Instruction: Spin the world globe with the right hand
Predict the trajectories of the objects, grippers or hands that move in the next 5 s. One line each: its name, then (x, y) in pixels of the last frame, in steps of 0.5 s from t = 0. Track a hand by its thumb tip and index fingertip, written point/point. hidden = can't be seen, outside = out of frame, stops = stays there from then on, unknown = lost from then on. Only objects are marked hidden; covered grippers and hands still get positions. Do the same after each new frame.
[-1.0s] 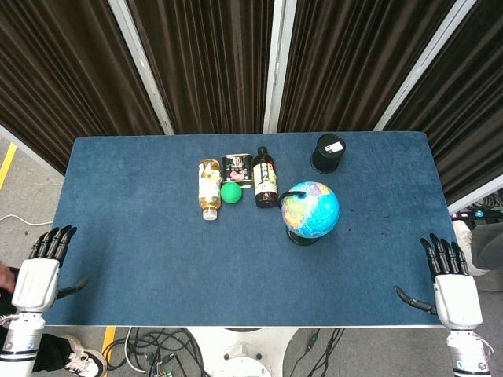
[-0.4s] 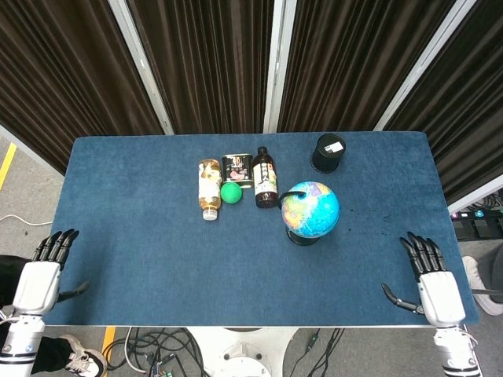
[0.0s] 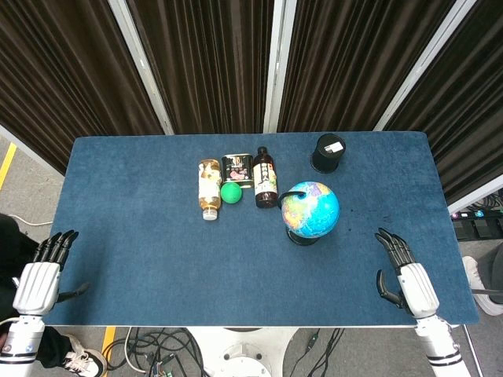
right robot hand: (380, 269)/(375, 234) (359, 247)/(348, 214) (344, 232)/(332, 202) (351, 211)/(338, 183) (351, 245)/(337, 214) (350, 229)/(336, 200) (348, 213)/(335, 185) (354, 240)/(339, 210) (349, 234)/(333, 204) (347, 212)/(333, 185) (355, 242)/(337, 212)

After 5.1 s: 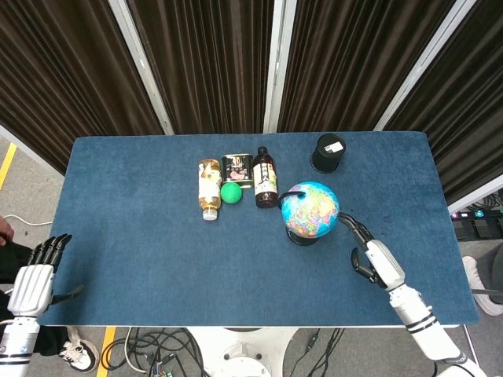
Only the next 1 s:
right robot hand: (356, 248)/(337, 217) (354, 238)/(336, 207) (353, 218)/(339, 190)

